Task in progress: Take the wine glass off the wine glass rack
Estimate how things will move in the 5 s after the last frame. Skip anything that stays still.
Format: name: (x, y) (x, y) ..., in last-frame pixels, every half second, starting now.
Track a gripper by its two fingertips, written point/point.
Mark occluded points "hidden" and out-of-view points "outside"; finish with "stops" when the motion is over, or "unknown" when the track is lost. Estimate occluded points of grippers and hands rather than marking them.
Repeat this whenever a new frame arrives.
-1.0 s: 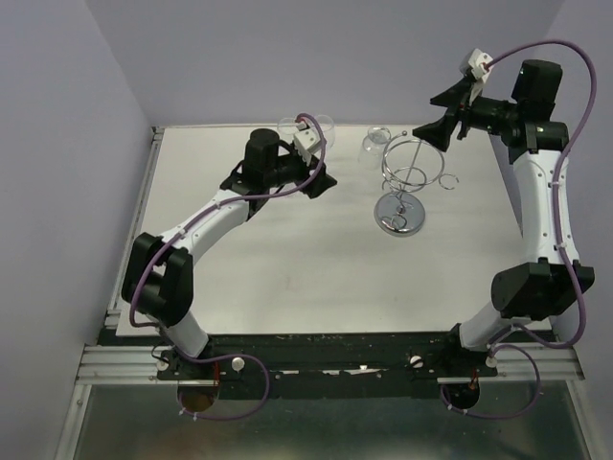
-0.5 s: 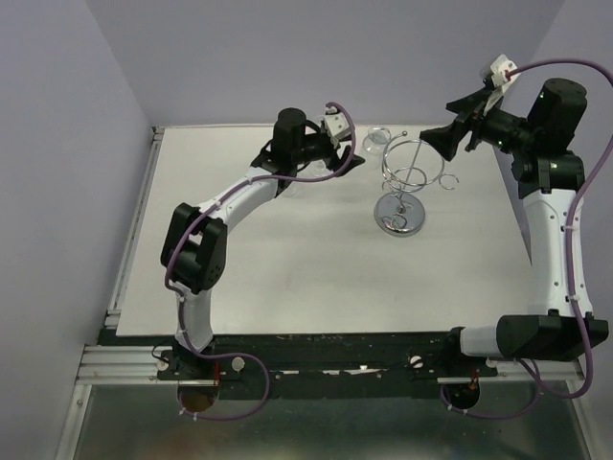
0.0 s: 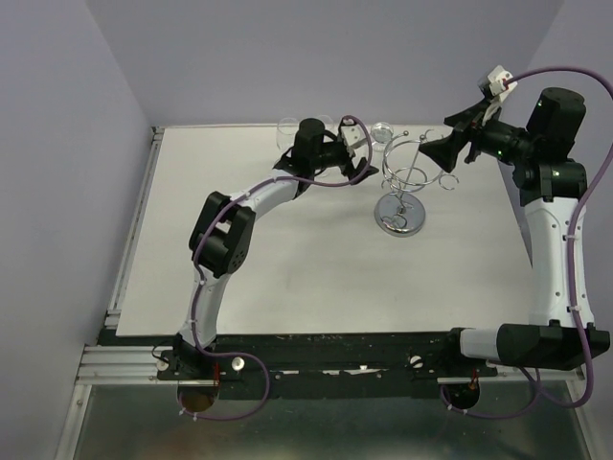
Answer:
clear wine glass: (375, 145) (375, 145) (374, 146) (374, 146) (370, 140) (353, 137) (318, 150) (273, 171) (249, 174) (236, 202) (231, 219)
robot's left gripper: (367, 143)/(378, 169) (370, 138)/(384, 163) (367, 142)/(381, 161) (366, 142)/(380, 161) (360, 133)/(376, 150) (351, 135)/(368, 151) (311, 146)/(330, 166) (269, 182)/(288, 196) (244, 177)/(252, 166) (234, 209)/(236, 188) (231, 225)/(230, 201)
robot's right gripper: (421, 145)/(444, 121) (421, 151)/(444, 127) (419, 154)/(442, 131) (419, 156)/(442, 133) (418, 160)/(440, 138) (418, 156)/(440, 133) (410, 146)/(431, 122) (348, 198)/(358, 160) (292, 196)/(299, 170) (253, 210)/(262, 185) (240, 213)/(250, 192)

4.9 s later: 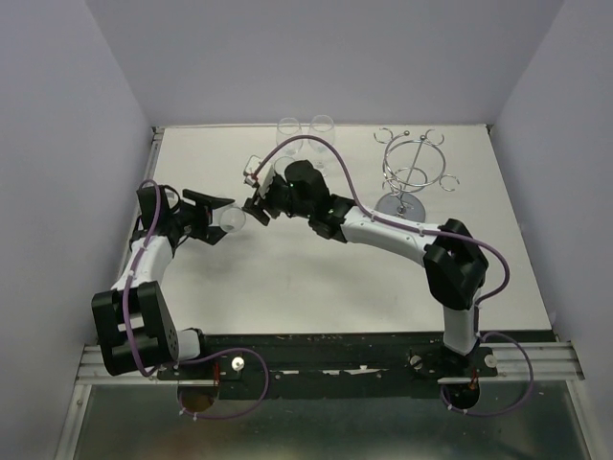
clear wine glass: (232, 218) (230, 219) (229, 220) (230, 220) (261, 201) (301, 195) (318, 190) (319, 184) stops
robot's left gripper: (232, 223)/(233, 200) (228, 226)/(227, 203) (230, 231)/(227, 206) (229, 236)/(227, 206) (211, 237)/(211, 207) (191, 247)/(196, 219) (189, 247)/(196, 220) (183, 251)/(191, 224) (181, 253)/(188, 226) (182, 255)/(188, 227) (189, 228)/(203, 203)
robot's right gripper: (242, 210)/(252, 188) (232, 213)/(242, 195) (232, 212)/(232, 211) (237, 207)/(237, 207) (273, 190)/(273, 190) (312, 183)/(312, 183) (327, 168)/(327, 168) (327, 172)/(327, 172) (324, 169)/(327, 165) (323, 166)/(330, 159) (326, 132)/(354, 114)

